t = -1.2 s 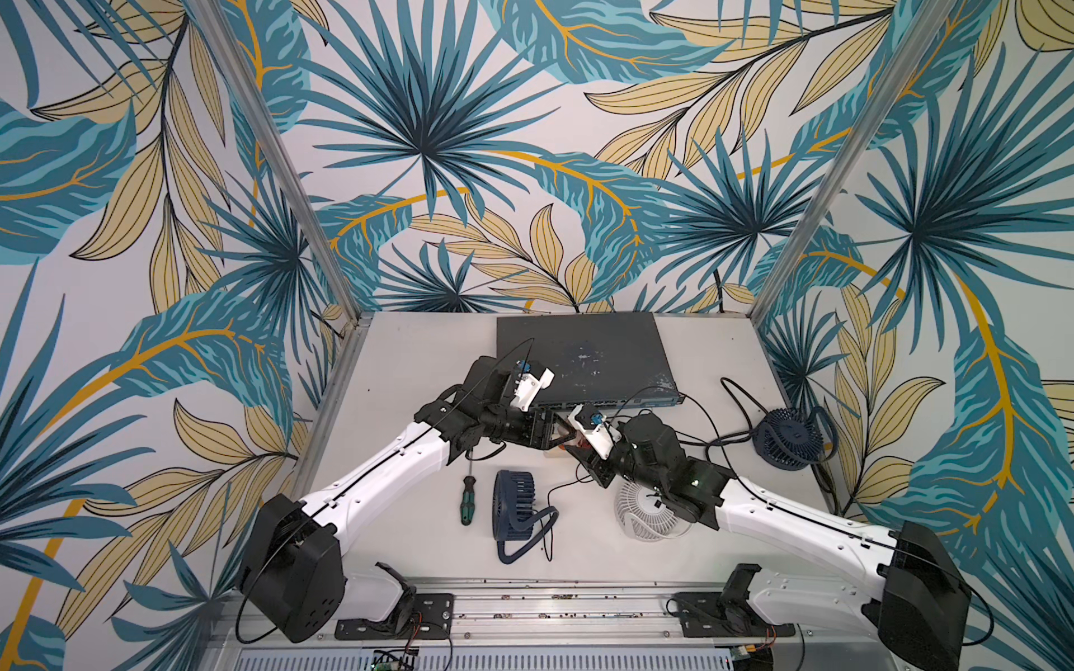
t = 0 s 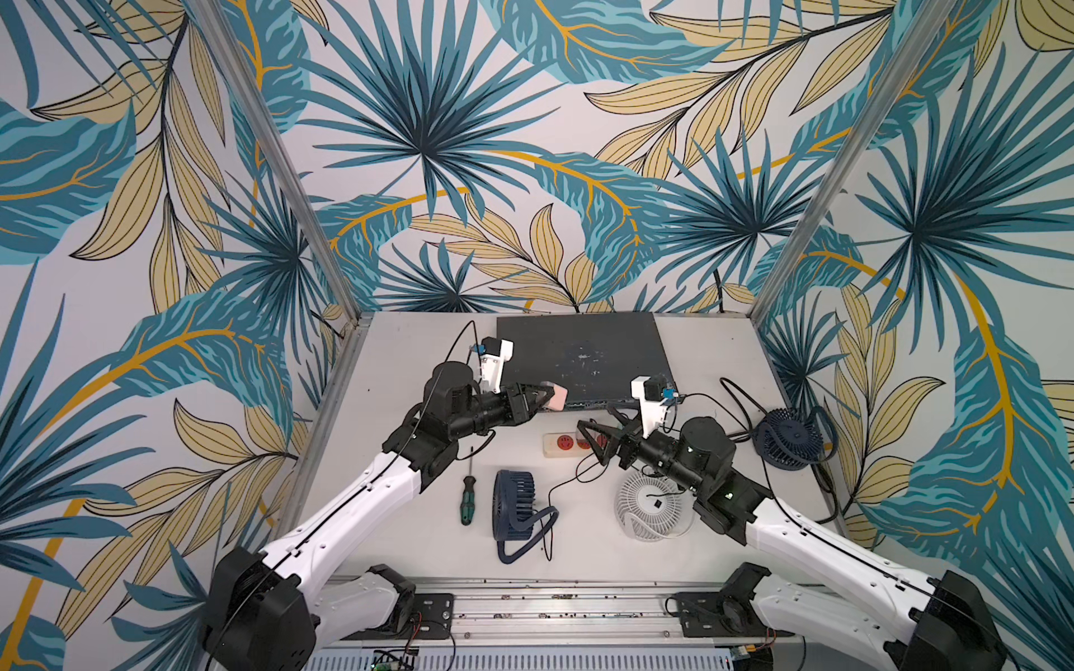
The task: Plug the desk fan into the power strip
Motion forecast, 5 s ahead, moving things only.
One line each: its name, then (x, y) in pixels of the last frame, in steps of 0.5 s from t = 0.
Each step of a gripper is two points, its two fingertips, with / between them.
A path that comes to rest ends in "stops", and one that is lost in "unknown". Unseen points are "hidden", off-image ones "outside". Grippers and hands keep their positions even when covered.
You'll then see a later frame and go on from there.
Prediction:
pink plug adapter: (554, 398) (553, 382) (564, 391) (576, 400) (583, 400) (588, 389) hidden hidden hidden hidden hidden
robot's left gripper: (545, 392)/(553, 392) (539, 372)/(544, 373) (556, 384)/(561, 387) (566, 391)/(569, 395) (549, 392)/(575, 401) (523, 421)/(553, 418) (537, 432)/(557, 430) (540, 442)/(555, 441) (552, 438)/(560, 437) stops
robot's right gripper: (579, 423)/(606, 404) (578, 396)/(582, 382) (575, 393)/(575, 384) (578, 401)/(576, 395) (587, 400)/(589, 394) (590, 390)/(598, 383) (578, 396)/(584, 385) (577, 418)/(580, 407) stops

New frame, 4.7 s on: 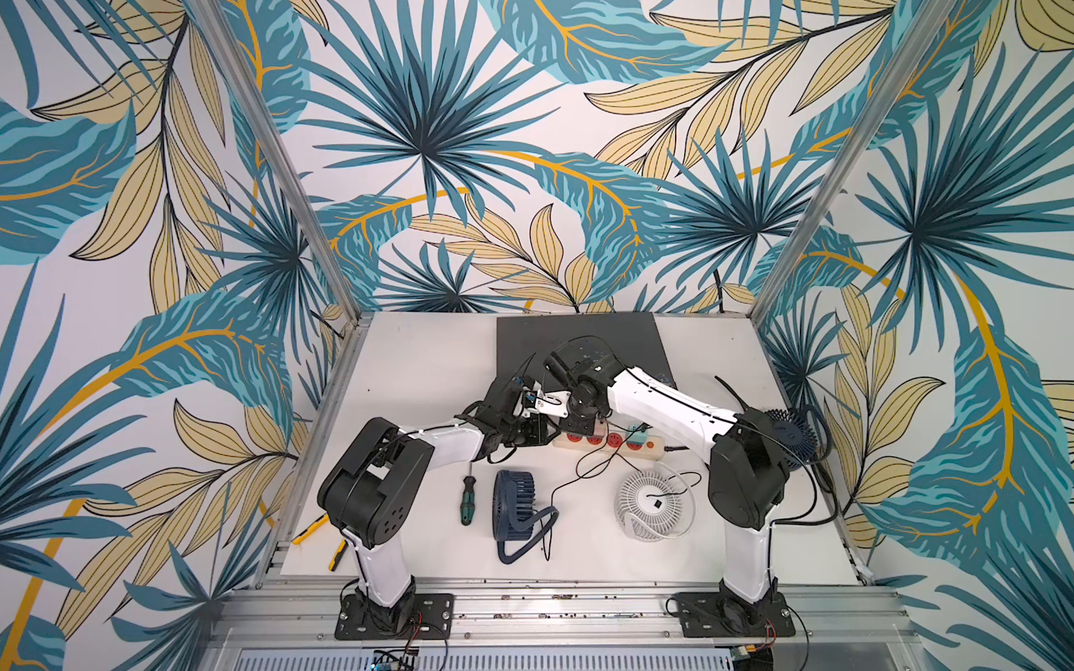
robot's left gripper: (549, 432)/(561, 431) (535, 433)/(546, 429) (536, 433)/(547, 429) (537, 433)/(547, 430) (525, 435)/(536, 431) (520, 432)/(531, 428) (520, 433)/(530, 429) (521, 434)/(531, 430) (524, 434)/(534, 431) (526, 434)/(536, 431) (516, 423)/(533, 421)
robot's right gripper: (570, 426)/(572, 415) (576, 427)/(578, 416) (577, 431)/(578, 420) (576, 429)/(577, 419) (574, 430)/(575, 420) (569, 430)/(570, 420) (572, 427)/(573, 417) (574, 424)/(577, 414) (580, 425)/(583, 415) (580, 426)/(582, 417) (576, 421)/(586, 398)

